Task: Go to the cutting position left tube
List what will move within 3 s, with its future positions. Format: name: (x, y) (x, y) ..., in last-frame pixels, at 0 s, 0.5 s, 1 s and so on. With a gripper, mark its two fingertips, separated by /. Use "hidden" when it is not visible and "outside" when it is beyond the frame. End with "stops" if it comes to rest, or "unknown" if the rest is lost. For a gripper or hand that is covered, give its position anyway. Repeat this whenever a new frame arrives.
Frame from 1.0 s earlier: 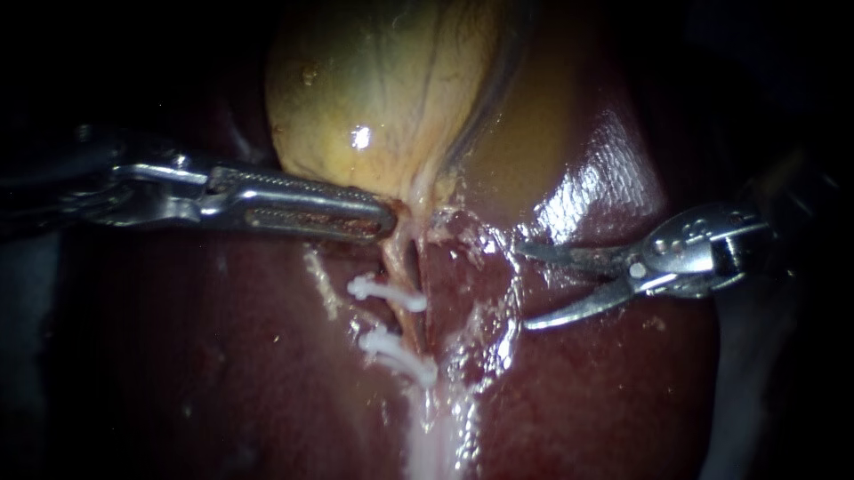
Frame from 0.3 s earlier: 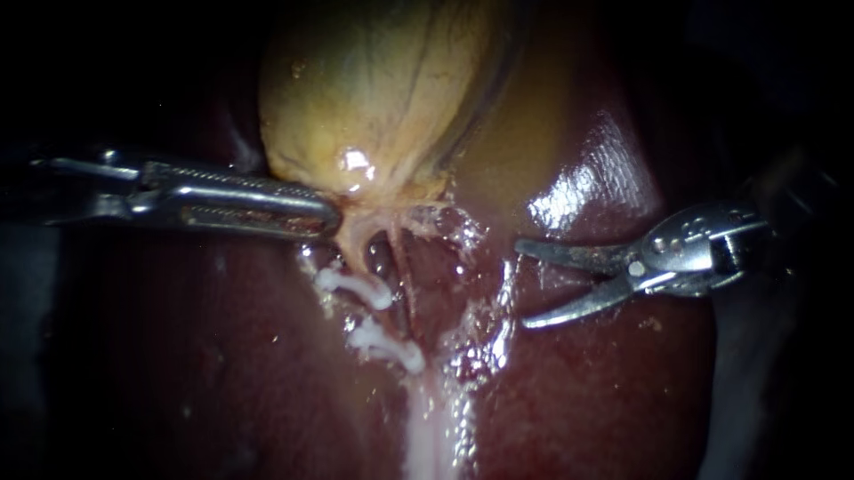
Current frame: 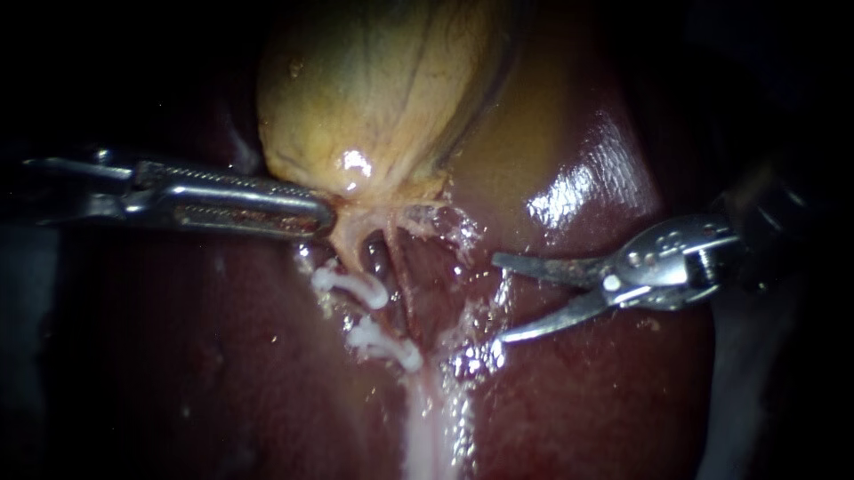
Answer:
left gripper: (332, 211)/(327, 225) (334, 211)/(328, 225) (335, 212)/(330, 227) (338, 215)/(333, 230) (343, 217)/(338, 232) (348, 219)/(343, 233) (352, 217)/(347, 232)
right gripper: (492, 259)/(500, 339) (423, 288)/(427, 367) (383, 300)/(383, 375) (352, 293)/(338, 357) (323, 301)/(303, 348) (308, 308)/(292, 353) (298, 305)/(290, 369)

